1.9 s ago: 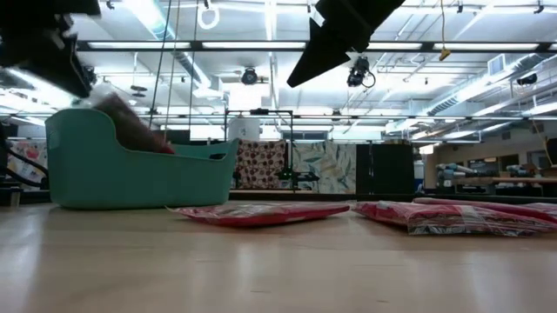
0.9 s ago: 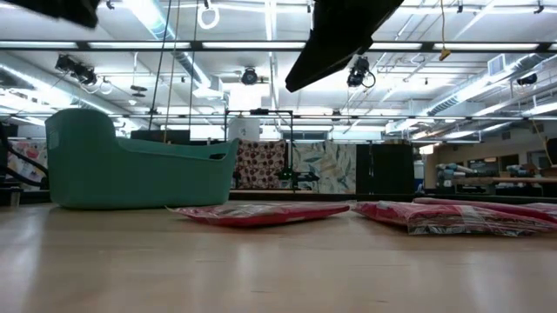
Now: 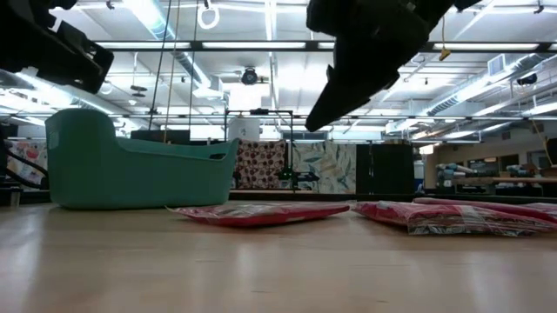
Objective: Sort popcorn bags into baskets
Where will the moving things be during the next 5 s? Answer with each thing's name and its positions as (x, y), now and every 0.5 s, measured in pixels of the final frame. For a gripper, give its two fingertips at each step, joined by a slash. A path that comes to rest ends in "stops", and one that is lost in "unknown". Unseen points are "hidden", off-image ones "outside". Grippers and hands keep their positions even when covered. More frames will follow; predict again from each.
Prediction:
red popcorn bag: (259, 214) (259, 214) (259, 214) (256, 208) (243, 173) (225, 140) (185, 119) (146, 97) (159, 134) (167, 156) (167, 156)
robot's left gripper: (96, 69)/(77, 60) (118, 70)/(104, 62) (118, 84)/(104, 77) (116, 76)/(101, 68) (126, 71)/(105, 61) (140, 53)/(123, 46) outside outside outside outside outside
robot's right gripper: (309, 125)/(308, 130) (280, 182)/(274, 175) (318, 214)/(295, 191) (303, 224)/(295, 216) (280, 183)/(279, 182) (256, 133)/(256, 132) (202, 92)/(202, 91) (170, 98)/(170, 97) (174, 142)/(174, 134) (207, 95)/(206, 89) (305, 133)/(298, 129)

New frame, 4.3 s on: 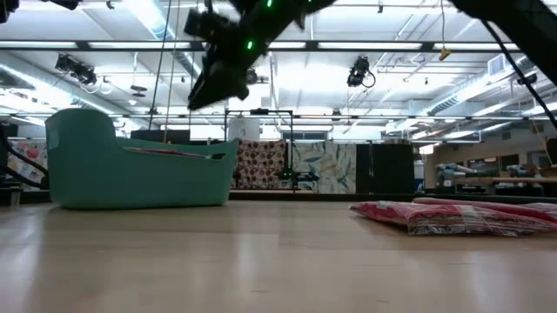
red popcorn bag: (453, 218) (453, 218) (453, 218) (452, 218) (421, 220) (370, 222) (349, 222) (329, 220) (317, 219) (268, 213) (239, 210)
robot's left gripper: outside outside outside outside outside outside (106, 2)/outside (116, 10)/outside (122, 36)/(97, 25) (132, 25)/(107, 10) (139, 26)/(116, 13)
robot's right gripper: (188, 109)/(189, 101) (263, 114)/(259, 109) (354, 149)/(343, 143) (432, 181)/(418, 175) (310, 162)/(300, 164) (334, 163)/(321, 164) (388, 205)/(367, 201) (268, 158)/(265, 155) (364, 183)/(337, 189) (243, 201)/(235, 195) (260, 168)/(247, 161)

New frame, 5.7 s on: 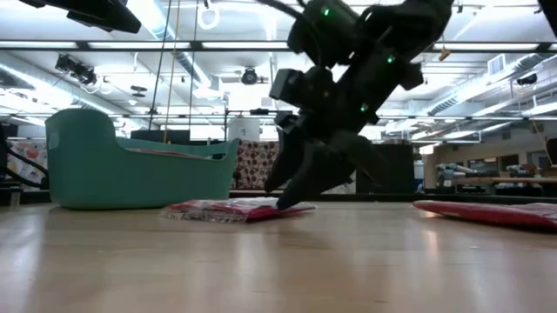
red popcorn bag: (239, 210) (238, 209) (252, 206) (238, 194) (233, 190) (230, 185) (231, 180) (227, 144) (203, 90) (159, 109) (146, 140)
robot's left gripper: (139, 26)/(116, 13) (133, 25)/(108, 11) (132, 21)/(103, 8) (151, 91)/(123, 98) (172, 129)/(146, 152) (182, 151)/(162, 177) (179, 176)/(176, 180) (177, 147)/(176, 148) (177, 57)/(177, 57) (132, 86)/(132, 87) (105, 114)/(105, 119)
robot's right gripper: (279, 206)/(266, 190) (290, 219)/(280, 211) (281, 212)/(280, 211) (258, 182)/(258, 182) (248, 168)/(248, 168) (240, 158)/(240, 158) (232, 145)/(233, 146) (265, 85)/(265, 90) (305, 100)/(306, 101) (334, 125)/(334, 125) (332, 115)/(332, 115)

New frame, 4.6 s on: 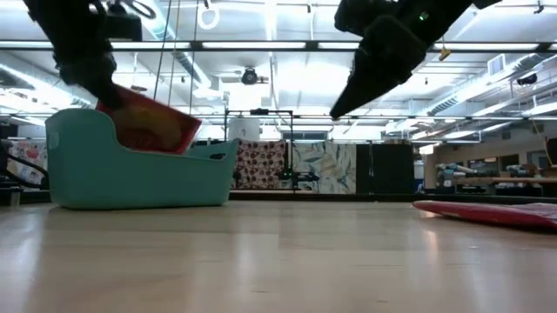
red popcorn bag: (146, 127) (146, 145) stops
red popcorn bag: (493, 214) (493, 214) (493, 214) (367, 217) (222, 220) (203, 221) (203, 221) (203, 204) (203, 179) (190, 148) (156, 101)
robot's left gripper: (120, 105)/(120, 106) (109, 106)/(109, 112) (162, 75)/(157, 75) (180, 57)/(168, 49) (191, 113)/(174, 114) (183, 182)/(165, 187) (118, 184)/(65, 207) (155, 206)/(115, 237) (145, 228)/(143, 229) (160, 111)/(160, 111) (160, 53)/(159, 53)
robot's right gripper: (332, 119)/(333, 119) (337, 119)/(337, 120) (465, 172)/(461, 171) (503, 212)/(499, 212) (380, 148)/(377, 153) (379, 155)/(377, 159) (374, 149)/(372, 153) (368, 145)/(367, 149) stops

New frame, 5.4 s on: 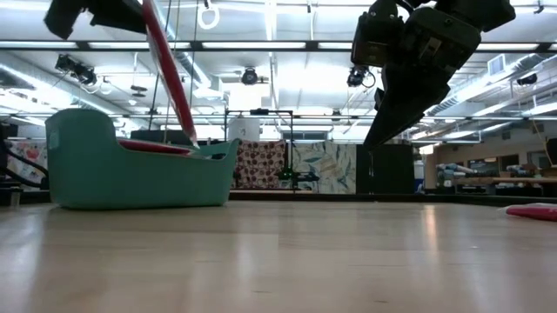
red popcorn bag: (169, 70) (163, 98) (152, 118) (145, 131) (151, 143) stops
red popcorn bag: (541, 211) (541, 211) (541, 211) (541, 211) (542, 211) (498, 216) (417, 222) (384, 219) (351, 217) (298, 215) (217, 213)
robot's left gripper: (162, 32)/(162, 32) (158, 50)/(158, 50) (109, 97)/(109, 97) (109, 96)/(104, 101) (117, 77)/(116, 85) (114, 54)/(90, 38) (86, 112)/(50, 106) (83, 130)/(43, 126) (81, 146)/(39, 144) (109, 143)/(77, 143) (106, 143)/(73, 144)
robot's right gripper: (367, 145)/(365, 149) (365, 144)/(363, 148) (367, 145)/(365, 149) (455, 159)/(452, 161) outside outside (351, 106)/(349, 112) (476, 164)/(470, 169) (483, 196)/(477, 199) (324, 213)/(323, 213) (291, 176)/(291, 177)

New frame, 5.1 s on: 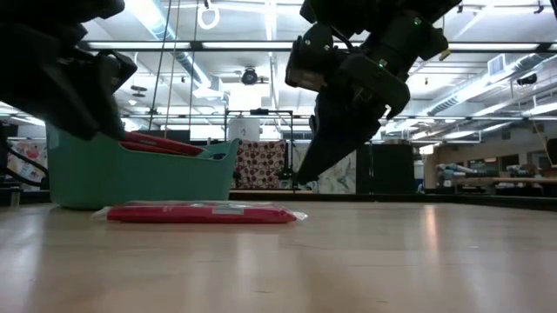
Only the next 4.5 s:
red popcorn bag: (201, 212) (201, 212) (201, 212) (201, 212) (201, 212) (210, 199) (226, 140) (211, 114) (150, 135) (148, 136)
robot's left gripper: (121, 139)/(94, 139) (148, 130)/(113, 132) (151, 104)/(110, 110) (170, 155)/(135, 182) (166, 197)/(140, 223) (150, 224)/(144, 229) (172, 150)/(171, 151) (179, 73)/(179, 73) (119, 124)/(120, 126) (139, 107)/(140, 112)
robot's right gripper: (296, 180)/(295, 181) (314, 192)/(313, 192) (317, 194)/(316, 194) (330, 202)/(329, 201) (338, 204)/(336, 203) (334, 202)/(332, 201) (366, 176)/(365, 175) (373, 120)/(372, 121) (370, 120)/(369, 120) (367, 120)/(366, 120)

